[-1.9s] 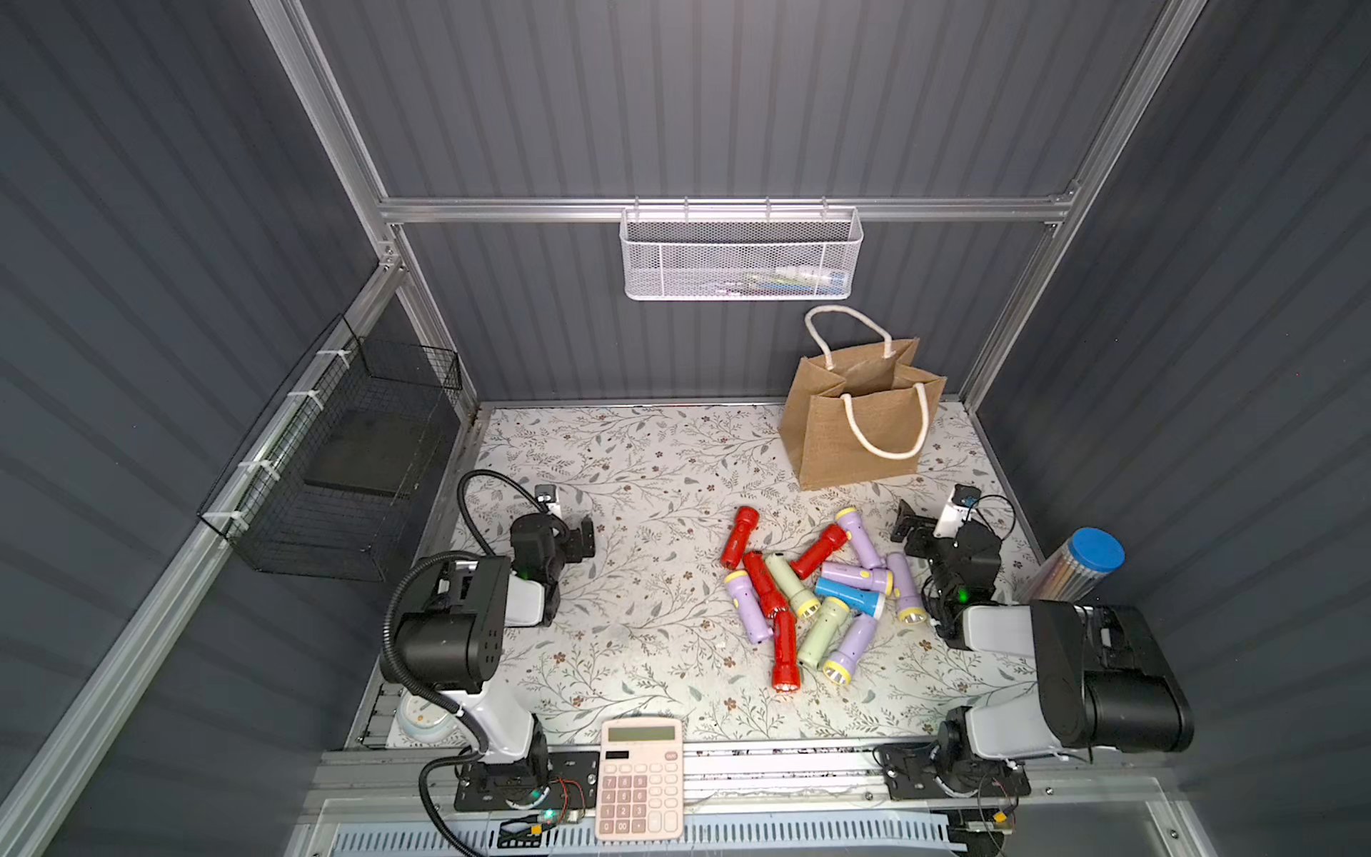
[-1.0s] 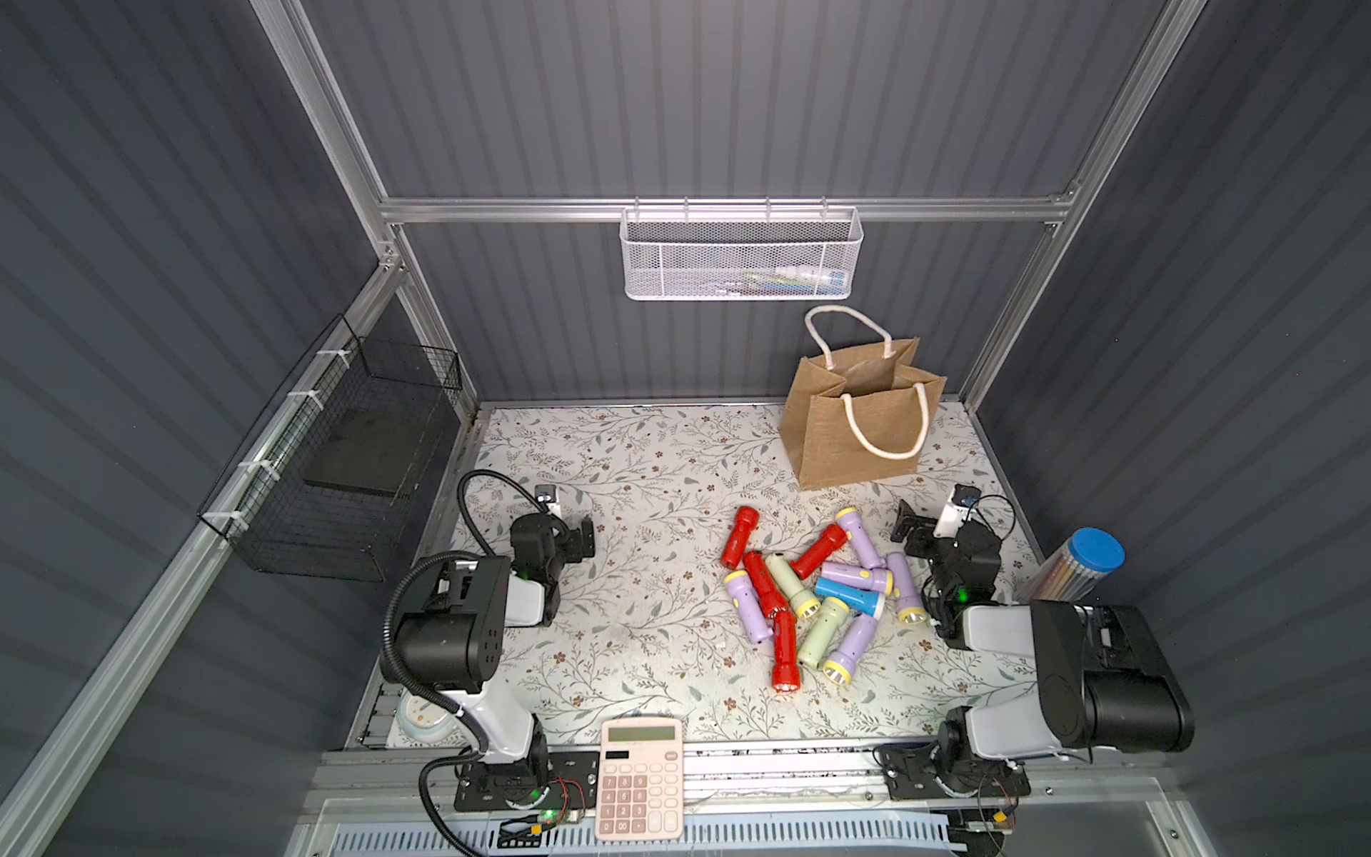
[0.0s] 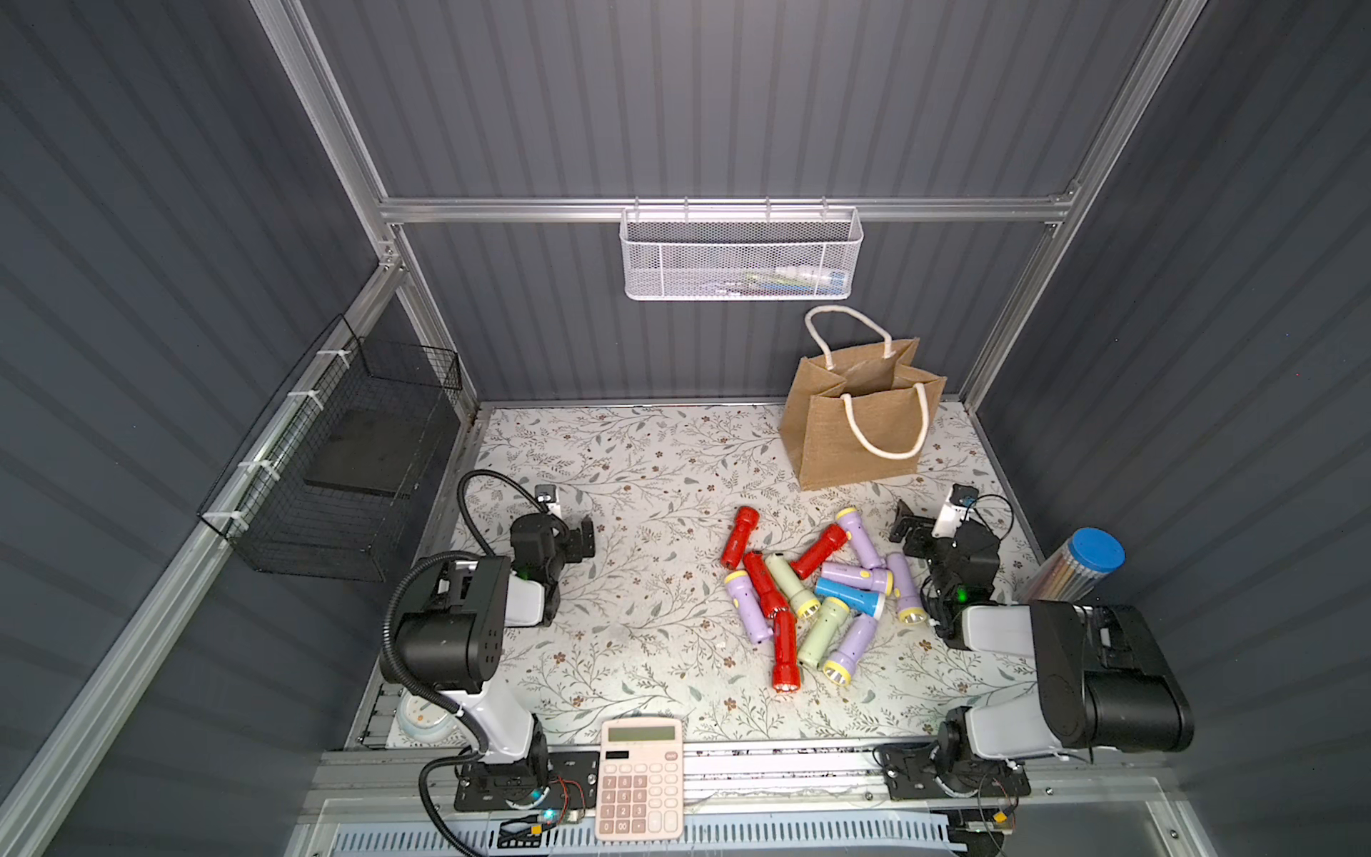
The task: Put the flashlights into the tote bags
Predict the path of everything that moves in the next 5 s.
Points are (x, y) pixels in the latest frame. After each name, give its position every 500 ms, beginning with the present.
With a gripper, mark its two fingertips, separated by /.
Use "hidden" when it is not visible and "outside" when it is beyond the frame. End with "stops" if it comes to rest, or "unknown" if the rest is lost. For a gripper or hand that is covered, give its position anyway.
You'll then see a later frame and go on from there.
brown tote bag: (857, 414) (857, 414) (857, 414) (857, 414) (857, 414) (857, 414) (857, 414) (848, 414) (816, 416) (763, 421) (696, 467)
left gripper: (587, 518)/(591, 553) (580, 488)/(587, 523) (579, 441)/(586, 475) (585, 426)/(591, 463) (587, 420)/(591, 454) (589, 418)/(593, 454) (591, 413)/(595, 450) (591, 412)/(595, 448) (590, 416)/(594, 452) (584, 415)/(588, 451) (564, 403)/(570, 441)
right gripper: (900, 501)/(891, 536) (921, 484)/(908, 523) (902, 439)/(890, 480) (868, 375)/(863, 418) (829, 375)/(829, 411) (827, 369)/(827, 401) (825, 374)/(827, 401) (819, 386)/(821, 403) (789, 387)/(794, 406) (742, 389)/(748, 406) (684, 439)/(689, 451)

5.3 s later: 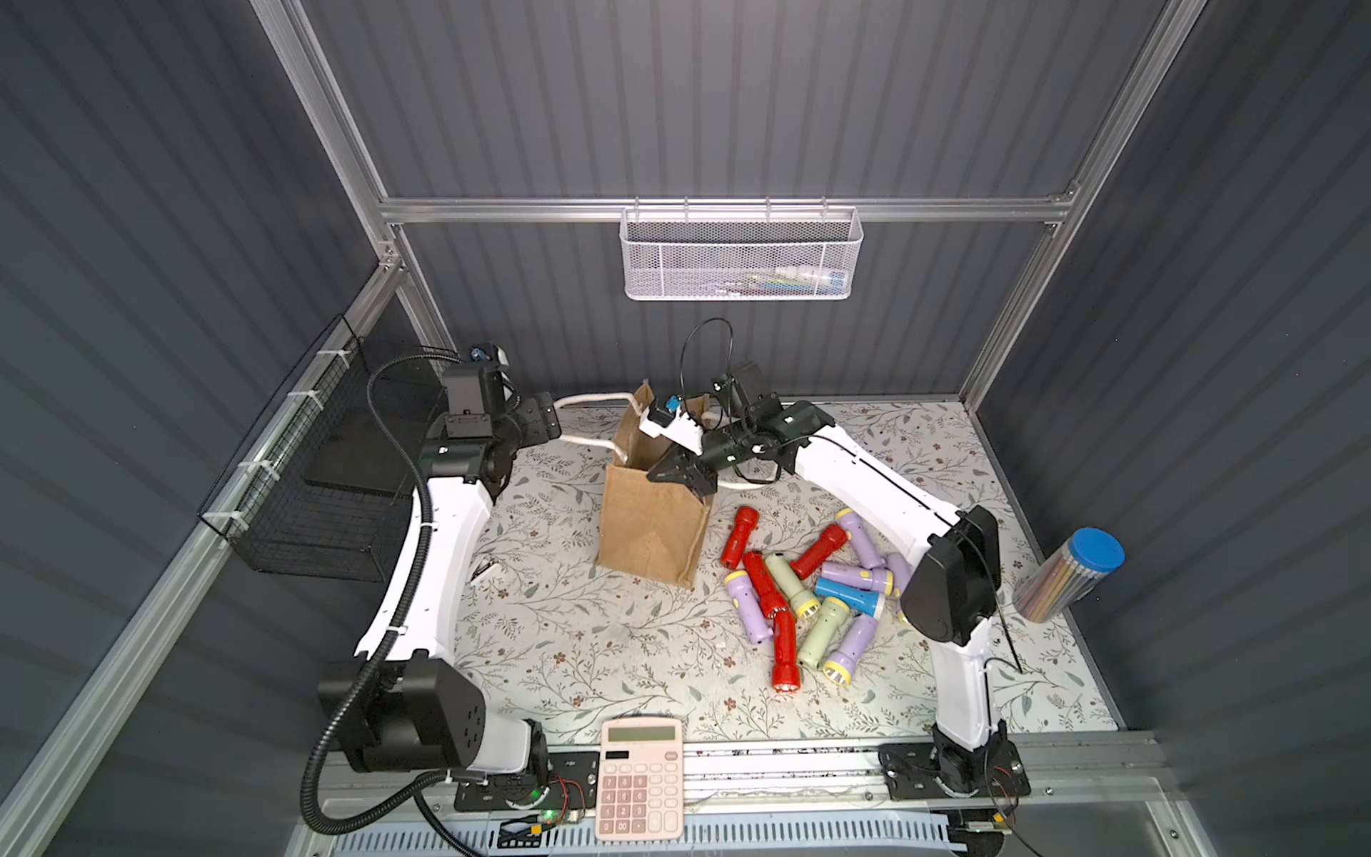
brown tote bag: (655, 495) (649, 531) (647, 533) (646, 535) (650, 538) (655, 540) (660, 544) stops
left gripper: (553, 396)/(559, 435) (582, 403)/(585, 435) (610, 455)/(611, 478) (616, 467)/(615, 487) (617, 473)/(617, 491) (619, 481)/(622, 495) (625, 493)/(628, 506) stops
right gripper: (649, 469)/(653, 478) (634, 538)/(638, 546) (632, 542)/(636, 550) (630, 540)/(634, 550) (644, 538)/(645, 558) (686, 510)/(688, 543) (752, 461)/(769, 493) (822, 490)/(827, 521) (893, 520)/(885, 550) (915, 538)/(910, 565) (904, 546)/(913, 567)

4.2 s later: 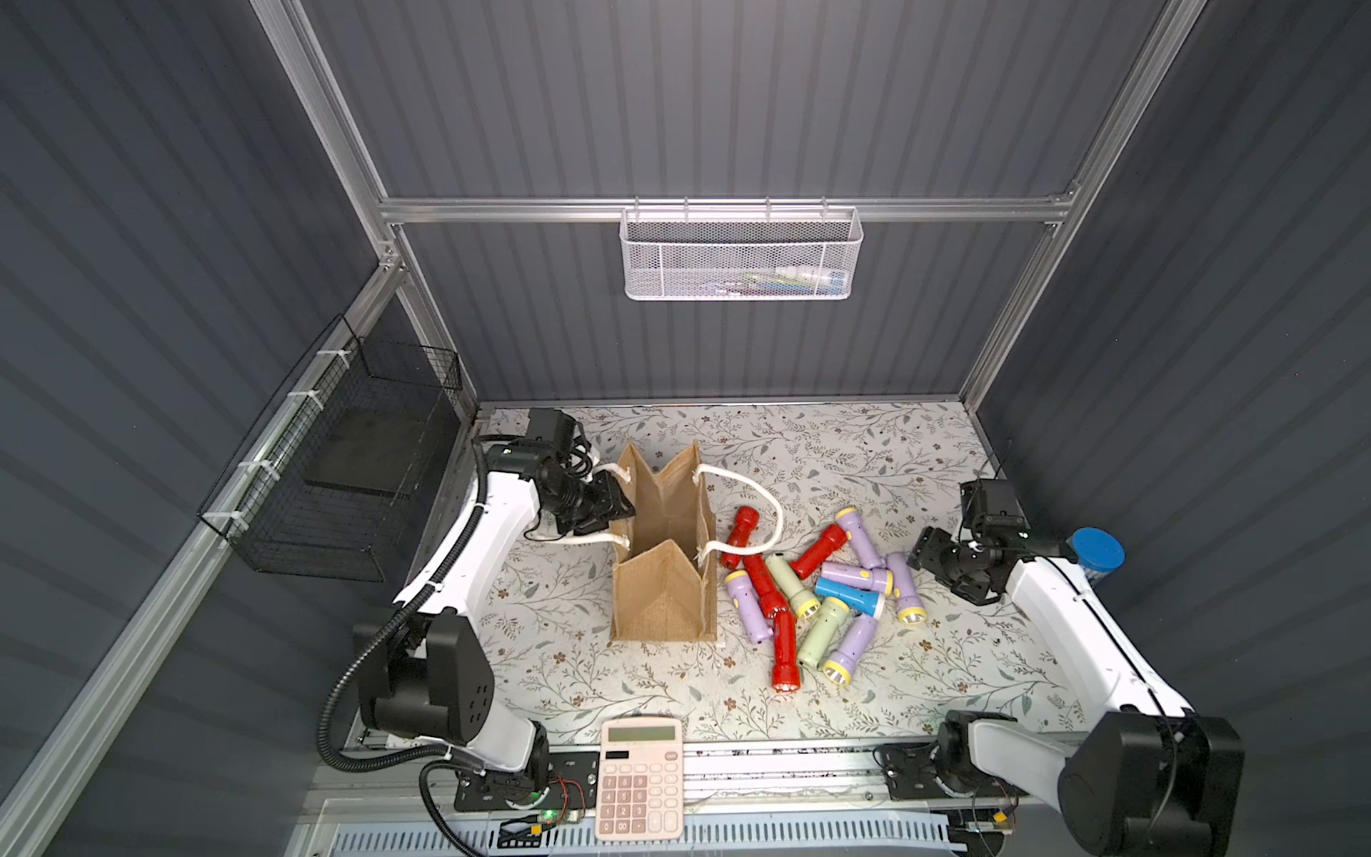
purple flashlight: (904, 585) (904, 585) (904, 585) (905, 585) (909, 587) (910, 587) (910, 586) (910, 585) (916, 557) (883, 484) (810, 416)
right gripper: (921, 533)/(908, 563) (910, 541)/(911, 566) (899, 549)/(915, 568) (892, 557)/(918, 571) (895, 564)/(924, 573) (895, 565)/(925, 574) (895, 564)/(924, 573) (895, 563)/(923, 572) (903, 531)/(927, 544) (871, 453)/(887, 469) (795, 386)/(812, 407)

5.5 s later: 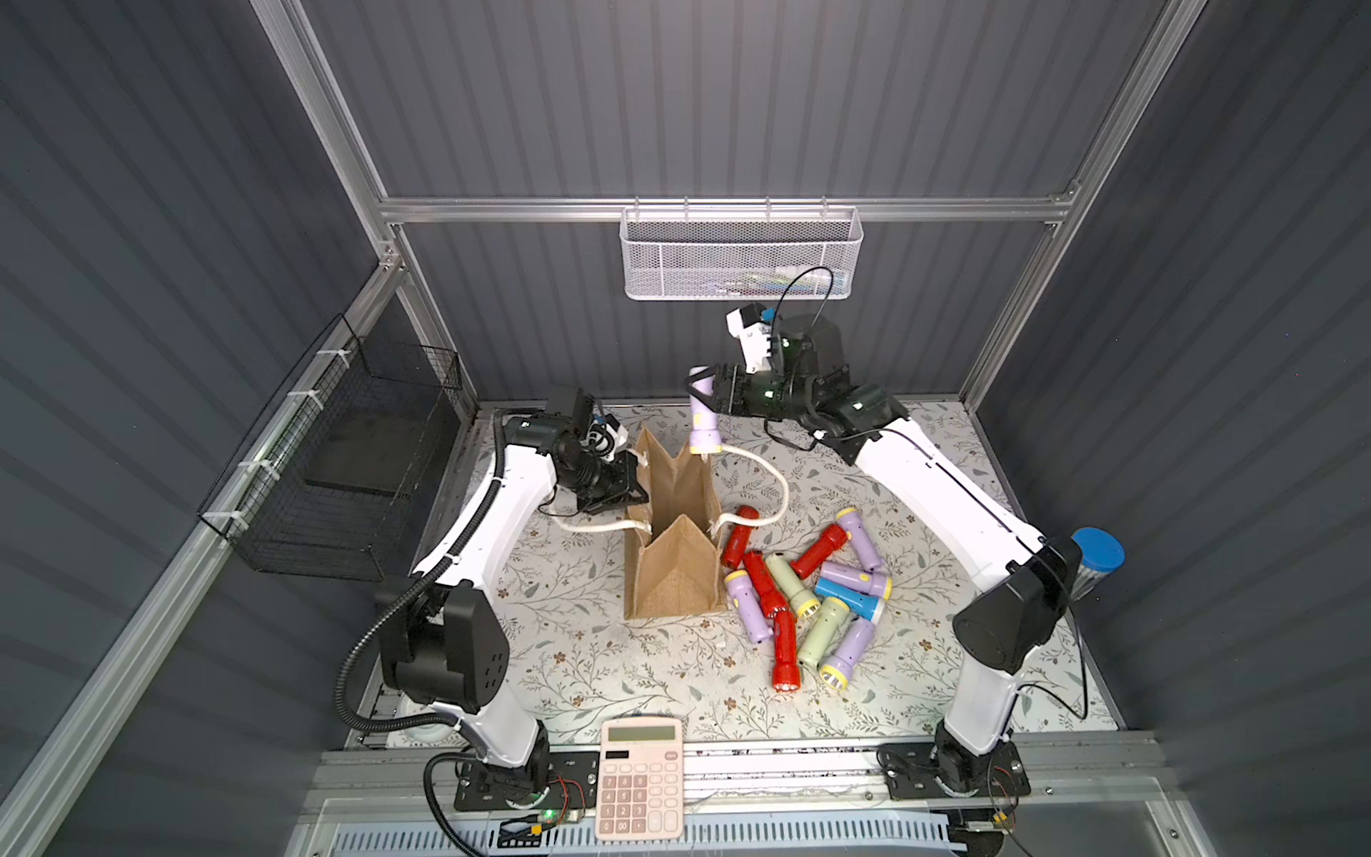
purple flashlight: (705, 411) (660, 480) (662, 510) hidden hidden hidden hidden hidden hidden hidden hidden
right gripper: (690, 384)/(707, 403) (641, 452)/(658, 471) (641, 495)/(664, 503) (644, 507)/(664, 523) (646, 515)/(664, 532) (650, 519)/(667, 535) (649, 523)/(675, 536) (653, 510)/(675, 531) (668, 486)/(673, 516) (716, 473)/(717, 502) (788, 484)/(799, 512)

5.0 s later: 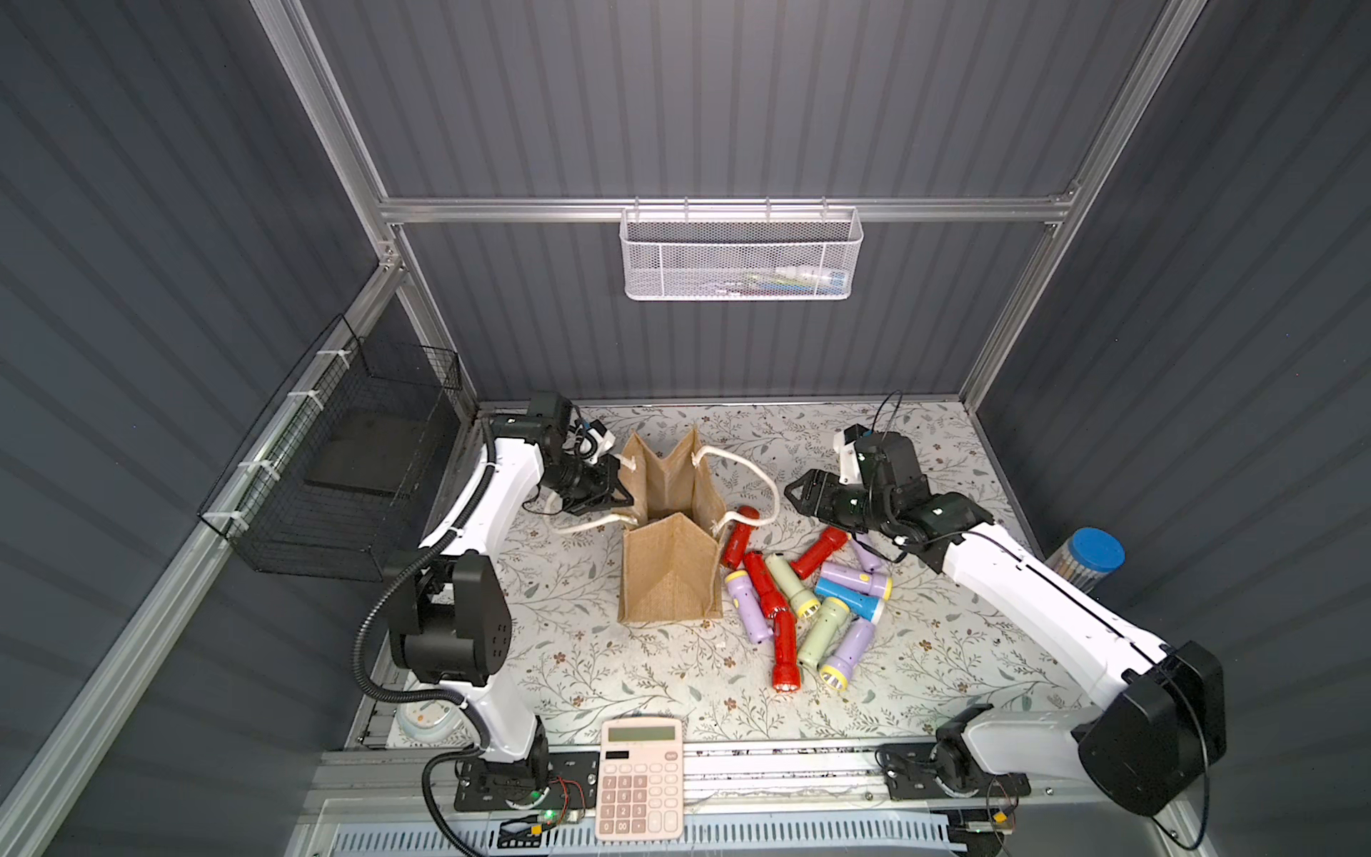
red flashlight: (739, 536) (739, 536) (741, 536) (741, 536) (741, 536) (741, 536) (743, 537) (755, 533) (786, 511) (816, 468) (799, 421)
right gripper: (788, 484)/(799, 512) (793, 519)/(808, 548) (762, 516)/(779, 545) (740, 516)/(760, 544) (730, 528)/(756, 546) (728, 532)/(754, 546) (730, 533)/(754, 545) (742, 529)/(765, 540) (773, 508)/(796, 518) (802, 470)/(823, 480) (782, 427)/(802, 441)

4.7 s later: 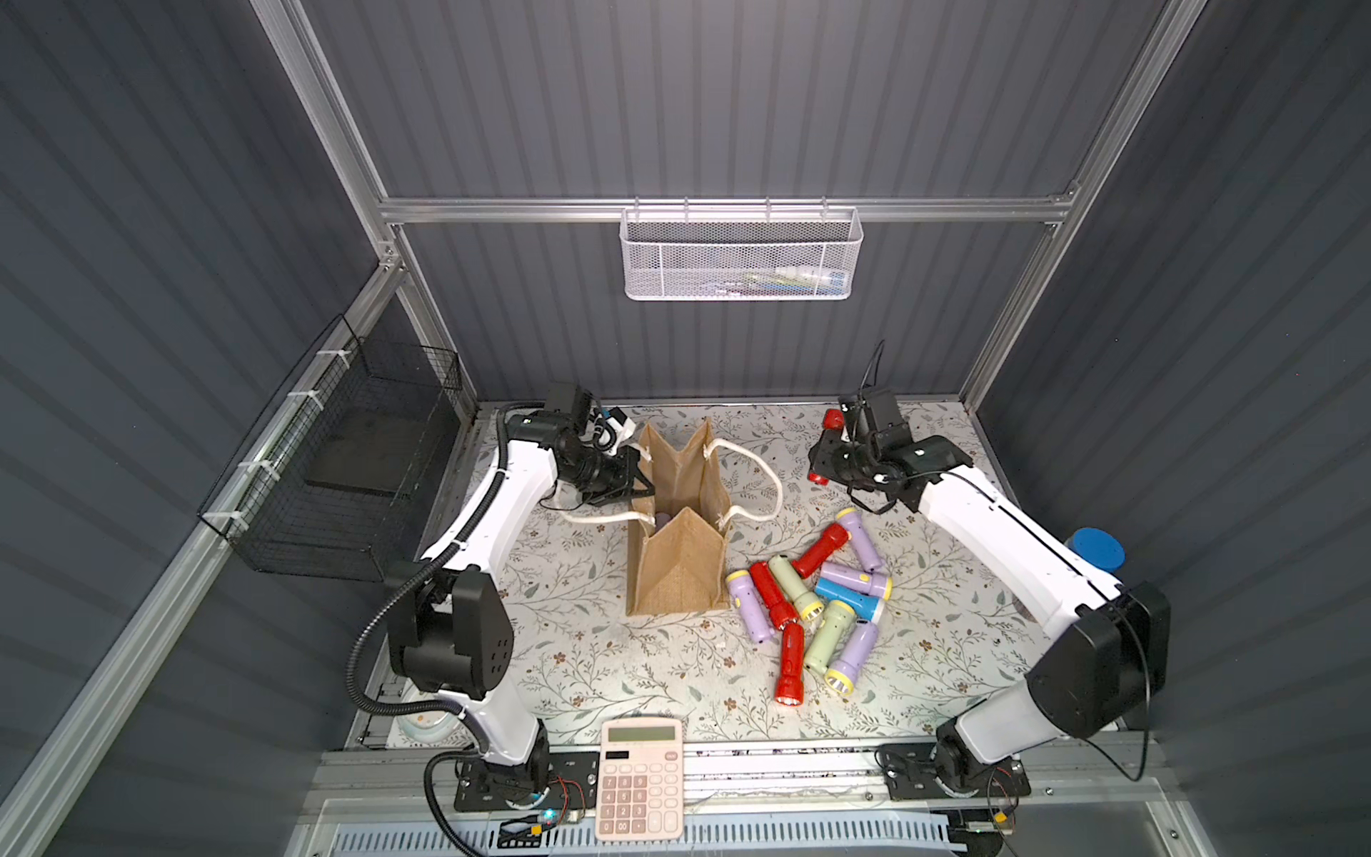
red flashlight: (827, 446) (775, 399) (696, 412) (671, 464) (674, 489) hidden hidden hidden hidden hidden hidden
right gripper: (812, 450)/(831, 461) (756, 407)/(776, 423) (680, 423)/(700, 436) (659, 476)/(678, 488) (663, 504)/(684, 513) (665, 508)/(685, 517) stops

